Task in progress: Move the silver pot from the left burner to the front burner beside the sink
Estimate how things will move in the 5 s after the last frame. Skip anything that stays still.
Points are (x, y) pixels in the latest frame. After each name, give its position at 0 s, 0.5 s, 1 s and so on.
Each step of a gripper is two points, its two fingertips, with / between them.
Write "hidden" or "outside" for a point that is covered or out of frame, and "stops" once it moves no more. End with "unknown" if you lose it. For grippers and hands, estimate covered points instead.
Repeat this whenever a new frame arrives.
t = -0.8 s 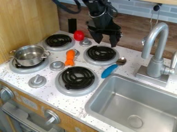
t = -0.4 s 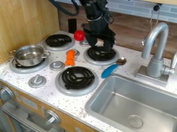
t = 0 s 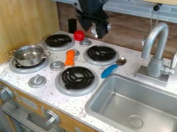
silver pot: (30, 56) (30, 56) (30, 56) (30, 56) (30, 56) (30, 56) (30, 56) (29, 56) (21, 57) (26, 48) (39, 49)
black robot gripper: (86, 31)/(100, 39) (44, 33)/(57, 42) (25, 37)/(33, 46) (19, 43)/(23, 52) (20, 48)/(23, 57) (21, 53)/(24, 63) (22, 58)/(25, 68) (23, 59)/(26, 67) (24, 62)/(26, 67) (28, 53)/(30, 57) (40, 55)/(42, 60)

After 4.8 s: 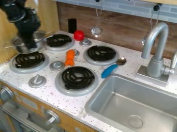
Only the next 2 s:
silver pot: (28, 42) (54, 60) (69, 72) (71, 74) (72, 76)
black robot gripper: (31, 47)/(33, 51) (55, 67)/(56, 72) (69, 80)/(71, 86) (71, 81)/(72, 90) (72, 82)/(74, 94)

